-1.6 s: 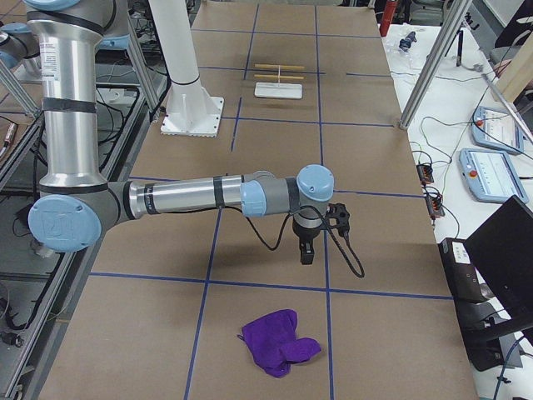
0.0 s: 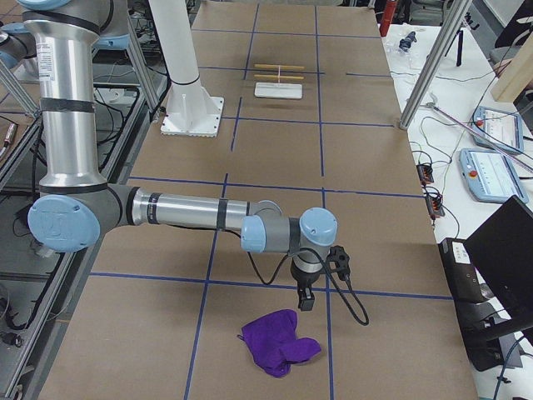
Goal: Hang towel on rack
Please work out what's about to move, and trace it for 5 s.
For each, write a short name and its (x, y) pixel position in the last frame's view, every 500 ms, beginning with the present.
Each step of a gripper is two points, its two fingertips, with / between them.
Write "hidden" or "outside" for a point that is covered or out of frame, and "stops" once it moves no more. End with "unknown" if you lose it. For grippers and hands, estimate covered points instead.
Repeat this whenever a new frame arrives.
purple towel: (279, 342) (279, 342) (279, 342) (290, 324) (306, 301) (311, 241) (312, 170) (313, 108) (314, 81) (313, 60) (311, 56)
right gripper: (306, 311)/(306, 307) (293, 337)/(293, 333) (281, 363)/(281, 359) (291, 341)/(291, 337) (309, 301)/(309, 298) (315, 235)/(315, 232) (316, 159)/(316, 156) (318, 92)/(318, 90) (317, 63)/(317, 61) (316, 43)/(316, 40) (315, 39)/(315, 37)
left gripper: outside outside outside outside outside outside outside (319, 15)/(319, 13) (317, 26)/(317, 24) (314, 35)/(314, 32) (313, 34)/(313, 32)

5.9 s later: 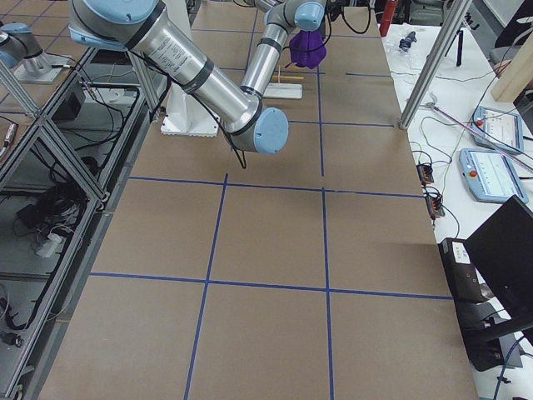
purple towel: (307, 49) (309, 65) (311, 80) (297, 75) (282, 70) (278, 68) (279, 68) (278, 72) (278, 77) stops
right gripper: (313, 33)/(313, 31) (315, 39)/(315, 36) (317, 45)/(317, 42) (318, 59)/(318, 56) (319, 73)/(319, 70) (322, 85)/(322, 82) (325, 97)/(325, 93) (328, 119)/(328, 115) (332, 144)/(332, 141) (330, 183)/(330, 179) (321, 222)/(321, 219)
left gripper: (311, 33)/(311, 31) (312, 40)/(312, 38) (314, 47)/(314, 45) (299, 42)/(299, 40) (284, 37)/(284, 35) (282, 38)/(282, 36) (286, 42)/(286, 39) (292, 39)/(292, 36) (298, 34)/(298, 32) (305, 22)/(305, 20) (310, 11)/(310, 8)

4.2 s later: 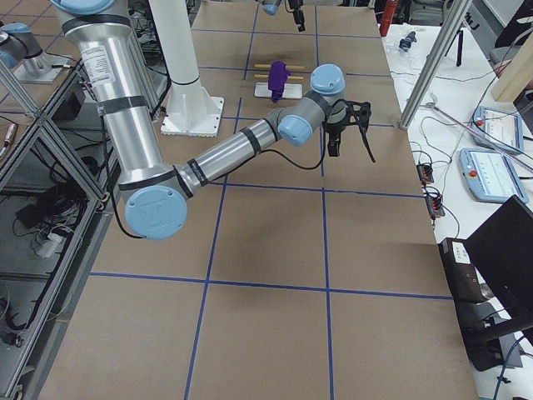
right gripper: (334, 157)/(334, 153) (327, 208)/(327, 205) (314, 231)/(315, 228) (301, 250)/(303, 246) (289, 268)/(291, 264) (289, 268)/(291, 264) (290, 268)/(291, 263) (293, 264)/(294, 260) (300, 258)/(300, 255) (305, 254)/(305, 250) (303, 255)/(304, 251)
left gripper: (301, 32)/(301, 29) (309, 13)/(309, 11) outside outside outside outside outside outside outside outside outside

